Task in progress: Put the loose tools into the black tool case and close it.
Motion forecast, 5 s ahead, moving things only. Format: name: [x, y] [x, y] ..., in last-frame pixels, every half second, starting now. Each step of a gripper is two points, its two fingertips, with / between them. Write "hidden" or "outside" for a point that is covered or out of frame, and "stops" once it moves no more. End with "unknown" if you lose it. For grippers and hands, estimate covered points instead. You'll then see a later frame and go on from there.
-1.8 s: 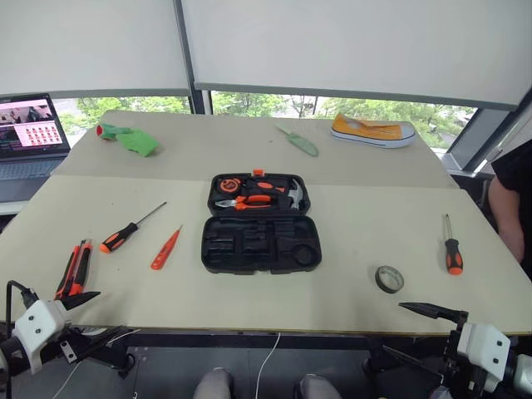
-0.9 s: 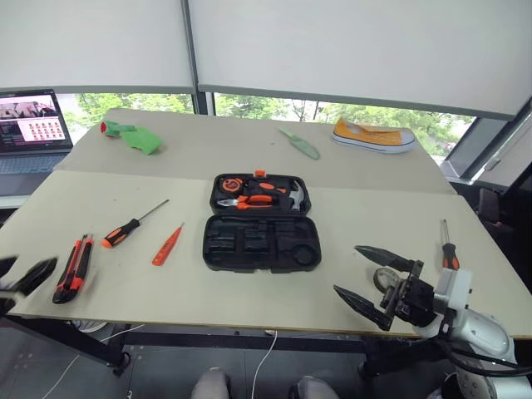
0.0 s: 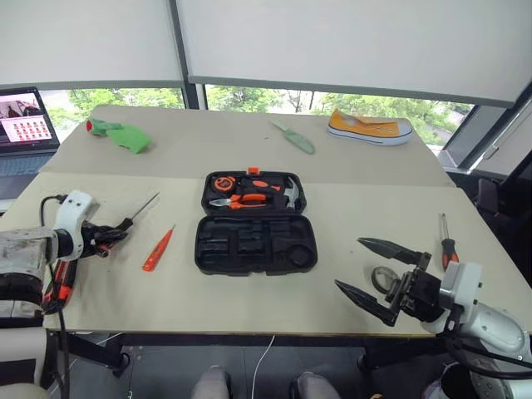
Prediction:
black and orange screwdriver: [121, 227] [231, 219] [233, 222] [236, 224] [237, 224] [238, 224] [237, 225] [233, 226] [232, 227] [235, 226] [229, 227]
black and orange screwdriver: [448, 248] [448, 248] [447, 246] [447, 247] [447, 247] [448, 248] [447, 247] [442, 245] [440, 242] [442, 242] [344, 215]
left gripper: [125, 230]/[128, 234] [233, 219]/[234, 226] [236, 219]/[237, 227] [239, 217]/[241, 230] [241, 219]/[242, 226] [244, 220]/[245, 224] [230, 229]/[233, 246] [199, 250]/[208, 287] [201, 258]/[213, 297] [209, 253]/[220, 293] [189, 238]/[208, 271]
right gripper: [357, 239]/[334, 280] [372, 228]/[350, 264] [371, 232]/[348, 267] [371, 236]/[347, 270] [370, 241]/[346, 274] [373, 245]/[348, 276] [431, 271]/[396, 292] [509, 295]/[462, 302] [487, 250]/[450, 254] [452, 250]/[440, 254] [358, 216]/[354, 227]

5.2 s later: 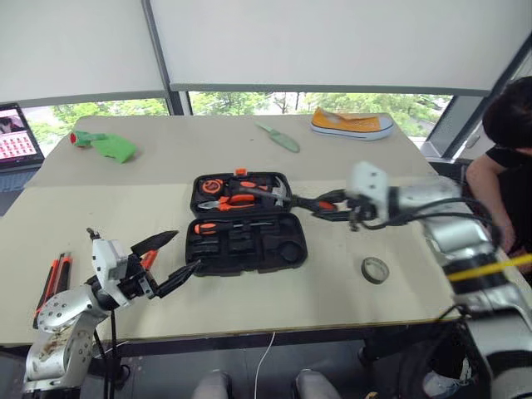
black and orange screwdriver: [295, 201] [266, 228] [263, 229] [265, 229] [263, 230] [262, 231] [263, 230] [263, 230] [266, 230] stops
orange voltage tester pen: [152, 255] [153, 254] [153, 254] [153, 254] [152, 254] [149, 254] [150, 253] [148, 252] [150, 239] [184, 227] [229, 234]
orange and black utility knife: [53, 291] [56, 284] [56, 284] [56, 284] [56, 285] [52, 286] [53, 285] [53, 285] [58, 281] stops
left gripper: [179, 231]/[201, 260] [169, 240]/[194, 266] [173, 240]/[198, 265] [174, 240]/[199, 264] [171, 241]/[197, 264] [83, 274]/[121, 286] [52, 292]/[95, 297] [117, 255]/[140, 260] [148, 243]/[153, 247] [178, 228]/[183, 234] [218, 232]/[221, 240]
right gripper: [315, 199]/[312, 214] [278, 223]/[278, 232] [273, 219]/[273, 233] [251, 216]/[250, 220] [245, 224]/[244, 228] [283, 227]/[278, 249] [326, 218]/[315, 258] [325, 211]/[313, 254] [328, 214]/[315, 256] [336, 216]/[322, 257] [339, 216]/[324, 256]

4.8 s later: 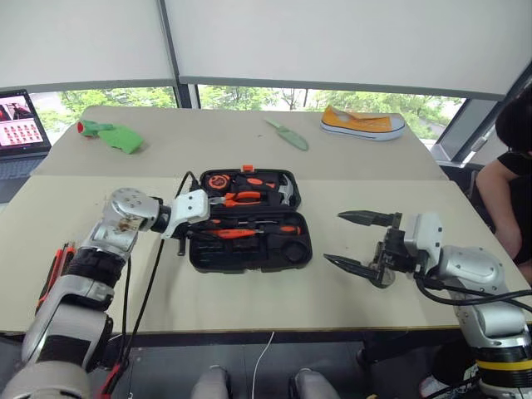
orange and black utility knife: [56, 280] [59, 279] [60, 278] [60, 278] [62, 277] [59, 280] [62, 278] [58, 280] [91, 255] [177, 236] [231, 248]
left gripper: [219, 232]/[220, 239] [218, 232]/[221, 240] [220, 231]/[222, 237] [227, 228]/[228, 232] [228, 231]/[230, 235] [132, 241]/[158, 254] [34, 291]/[63, 301] [42, 295]/[59, 297] [98, 250]/[112, 255] [170, 232]/[180, 245] [223, 245]/[226, 259]
right gripper: [338, 214]/[323, 255] [340, 218]/[325, 258] [342, 221]/[326, 260] [342, 222]/[327, 261] [345, 226]/[330, 264] [336, 226]/[322, 266] [323, 234]/[311, 279] [310, 235]/[298, 283] [319, 224]/[306, 271] [350, 221]/[336, 265] [362, 229]/[349, 272]

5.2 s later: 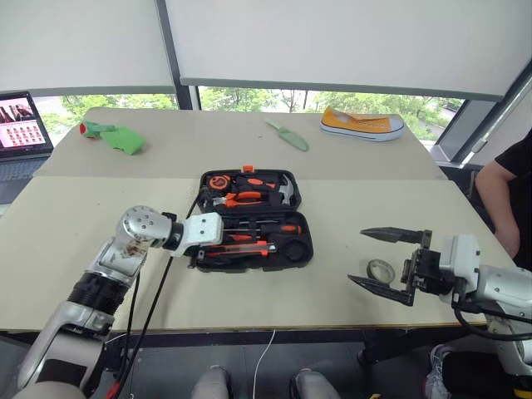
orange and black utility knife: [235, 250] [238, 253] [242, 256] [243, 257] [244, 256] [244, 257] [243, 258] [243, 260] [243, 260] [243, 260] [236, 260]
roll of black tape: [381, 272] [382, 272] [382, 272] [382, 273] [382, 274] [382, 274] [382, 274] [384, 276] [384, 276] [389, 277] [352, 251]
left gripper: [229, 245]/[232, 260] [230, 246]/[233, 264] [241, 236]/[242, 246] [247, 242]/[249, 249] [251, 250]/[254, 254] [254, 251]/[260, 258] [256, 253]/[267, 261] [248, 255]/[259, 270] [231, 255]/[242, 285] [221, 259]/[231, 303] [225, 259]/[236, 298]
right gripper: [360, 232]/[347, 276] [362, 230]/[350, 273] [366, 228]/[352, 269] [366, 231]/[350, 271] [365, 236]/[348, 274] [369, 239]/[352, 276] [374, 242]/[355, 278] [393, 253]/[371, 283] [388, 266]/[369, 293] [385, 278]/[368, 298] [350, 252]/[346, 259]

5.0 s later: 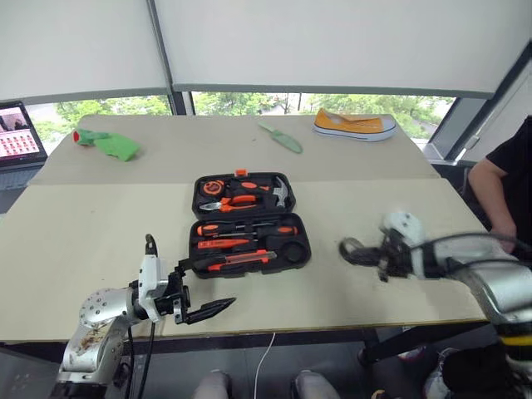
black and orange screwdriver: [228, 229] [234, 225] [236, 225] [234, 225] [232, 226] [234, 242] [233, 252] [233, 254] [233, 252] stops
black and orange screwdriver: [264, 232] [272, 231] [275, 231] [272, 231] [270, 231] [273, 251] [274, 264] [274, 266] [274, 264] [274, 259] [274, 259]
orange voltage tester pen: [225, 244] [232, 241] [234, 241] [232, 240] [229, 242] [229, 259] [227, 270] [227, 272] [228, 270] stops
orange and black utility knife: [236, 260] [241, 259] [244, 258] [242, 258] [239, 259] [239, 280] [237, 293] [237, 295] [238, 292] [239, 288] [239, 288]
roll of black tape: [352, 251] [296, 249] [304, 250] [302, 251] [300, 251] [303, 277] [304, 293] [303, 295] [304, 292] [304, 286] [304, 285]
black tool case: [249, 226] [254, 224] [256, 224] [254, 224] [252, 224] [255, 242] [254, 254] [254, 256] [254, 251] [255, 244] [255, 253]
left gripper: [225, 259]/[236, 298] [210, 251]/[226, 285] [210, 247]/[227, 281] [189, 223]/[209, 248] [191, 217]/[198, 223] [201, 232]/[203, 235] [182, 235]/[192, 243] [203, 222]/[206, 227] [207, 217]/[209, 222] [200, 215]/[203, 220] [191, 226]/[196, 231]
right gripper: [350, 252]/[346, 259] [296, 250]/[291, 259] [301, 247]/[296, 259] [311, 224]/[303, 243] [301, 211]/[300, 219] [306, 229]/[306, 233] [324, 241]/[318, 249] [312, 225]/[310, 231] [307, 221]/[306, 227] [313, 219]/[312, 225] [318, 228]/[316, 233]

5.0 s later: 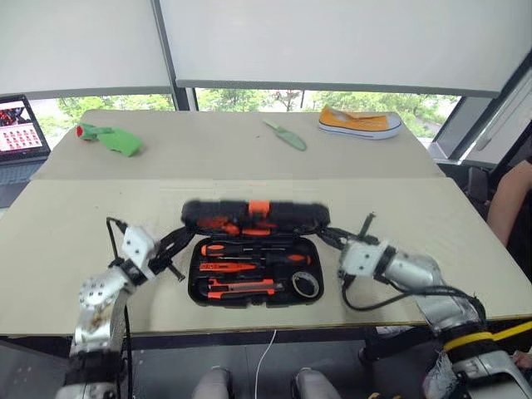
black tool case: [255, 253] [254, 273] [252, 274] [245, 256] [243, 251] [244, 252] [241, 253] [238, 254] stops
left gripper: [191, 226]/[196, 231] [143, 235]/[158, 248] [206, 209]/[209, 212] [192, 234]/[193, 238] [216, 240]/[218, 244] [267, 241]/[269, 244] [263, 242]/[264, 244] [259, 241]/[260, 244] [255, 241]/[257, 244] [198, 254]/[209, 265] [140, 267]/[161, 286]
right gripper: [318, 228]/[316, 233] [366, 253]/[358, 267] [304, 310]/[303, 314] [294, 271]/[293, 274] [291, 263]/[290, 266] [282, 277]/[282, 279] [273, 280]/[273, 282] [266, 280]/[266, 282] [259, 280]/[259, 283] [299, 265]/[295, 280] [339, 249]/[330, 277]

